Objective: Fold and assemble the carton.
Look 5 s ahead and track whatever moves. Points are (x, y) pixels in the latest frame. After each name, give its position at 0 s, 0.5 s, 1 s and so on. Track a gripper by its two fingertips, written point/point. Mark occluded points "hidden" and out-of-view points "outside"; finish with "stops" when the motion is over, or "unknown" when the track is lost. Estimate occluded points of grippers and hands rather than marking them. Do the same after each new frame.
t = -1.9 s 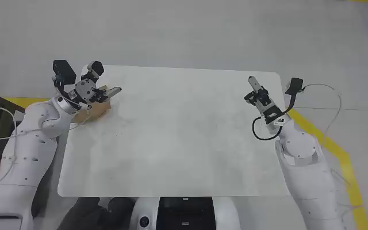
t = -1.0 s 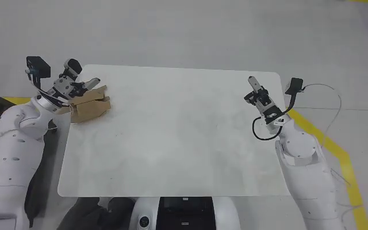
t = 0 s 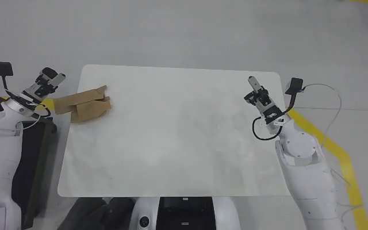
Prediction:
brown cardboard carton: (86, 105) (86, 105) (86, 105) (86, 105) (86, 103) (86, 99) (94, 94) (119, 102) (148, 114) (156, 106) (156, 106)
robot's left gripper: (54, 71)/(64, 76) (48, 79)/(55, 74) (33, 100)/(41, 82) (46, 114)/(55, 94) (54, 109)/(59, 98) (57, 99)/(57, 99) (54, 83)/(54, 83) (91, 79)/(91, 79) (129, 88)/(129, 88) (133, 79)/(133, 79) (133, 79)/(133, 79)

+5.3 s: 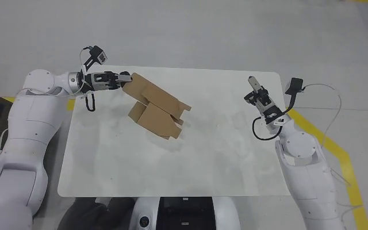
robot's right gripper: (251, 78)/(248, 91) (251, 78)/(248, 91) (251, 78)/(248, 91) (251, 78)/(248, 91) (227, 95)/(225, 106) (204, 115)/(199, 122) (200, 119)/(195, 125) (185, 125)/(178, 132) (190, 129)/(175, 134) (184, 121)/(169, 129) (171, 122)/(167, 126)

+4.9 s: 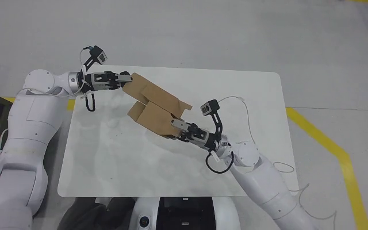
brown cardboard carton: (156, 106) (157, 106) (158, 107) (161, 109) (162, 112) (163, 114) (163, 117) (160, 119) (159, 116) (158, 115) (156, 115)
robot's left gripper: (133, 79)/(133, 79) (133, 79)/(133, 79) (133, 79)/(133, 78) (130, 85)/(126, 72) (130, 85)/(125, 72) (137, 97)/(132, 86) (142, 111)/(140, 97) (145, 114)/(142, 98) (149, 117)/(142, 98) (150, 117)/(142, 98) (152, 116)/(150, 109)
robot's right gripper: (174, 122)/(167, 128) (167, 123)/(166, 124) (167, 123)/(167, 123) (172, 120)/(172, 120) (178, 128)/(178, 128) (176, 125)/(176, 125) (175, 126)/(175, 126) (172, 124)/(172, 124) (169, 122)/(169, 122) (169, 120)/(169, 120) (169, 119)/(169, 119)

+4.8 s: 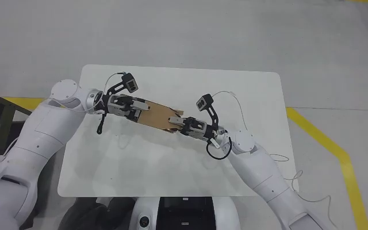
brown cardboard carton: (156, 115) (156, 115) (155, 114) (151, 109) (153, 112) (159, 115) (162, 116) (169, 114) stops
robot's left gripper: (152, 116)/(149, 107) (151, 116)/(150, 111) (150, 112)/(149, 110) (147, 109)/(147, 109) (144, 111)/(144, 111) (155, 114)/(155, 114) (156, 115)/(156, 115) (163, 110)/(163, 110) (163, 110)/(163, 109) (165, 107)/(165, 107) (167, 110)/(167, 110)
robot's right gripper: (169, 119)/(169, 119) (169, 119)/(169, 119) (168, 118)/(168, 118) (176, 109)/(170, 118) (202, 112)/(191, 117) (212, 116)/(201, 117) (203, 123)/(192, 120) (196, 129)/(179, 126) (193, 123)/(180, 120) (192, 122)/(177, 120) (180, 117)/(169, 117)

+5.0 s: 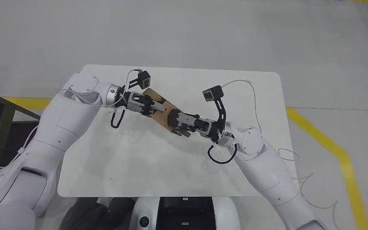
brown cardboard carton: (166, 113) (162, 107) (162, 108) (162, 109) (164, 111) (165, 115) (168, 123) (163, 115) (162, 105) (163, 105) (165, 101)
robot's left gripper: (167, 110)/(167, 110) (158, 103)/(158, 102) (160, 107)/(160, 106) (159, 105)/(159, 105) (159, 103)/(159, 103) (161, 109)/(161, 109) (164, 118)/(164, 118) (161, 111)/(161, 111) (157, 99)/(157, 99) (160, 100)/(160, 99) (162, 95)/(162, 94)
robot's right gripper: (180, 117)/(169, 117) (192, 120)/(179, 117) (195, 116)/(182, 114) (195, 121)/(182, 115) (187, 129)/(176, 123) (194, 119)/(182, 114) (196, 113)/(184, 111) (203, 110)/(188, 107) (194, 120)/(178, 116) (192, 122)/(174, 117) (179, 127)/(163, 124)

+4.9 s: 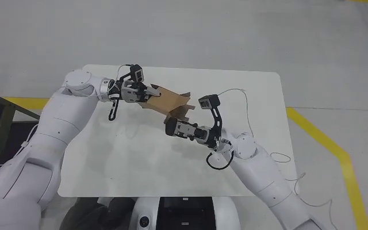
brown cardboard carton: (166, 101) (164, 100) (158, 94) (163, 98) (167, 103) (168, 105) (170, 104) (173, 102) (169, 97) (166, 93) (165, 91)
robot's left gripper: (162, 95)/(162, 95) (160, 95)/(160, 95) (153, 87)/(153, 87) (159, 92)/(159, 91) (164, 97)/(164, 97) (166, 98)/(166, 98) (168, 97)/(168, 96) (170, 95)/(170, 94) (164, 88)/(164, 88) (162, 85)/(162, 84) (162, 83)/(162, 83)
robot's right gripper: (181, 128)/(165, 125) (174, 125)/(160, 122) (190, 123)/(187, 119) (193, 117)/(194, 120) (186, 117)/(188, 119) (182, 118)/(184, 119) (179, 117)/(181, 118) (179, 110)/(183, 112) (189, 109)/(187, 110) (185, 102)/(180, 108) (177, 101)/(175, 106)

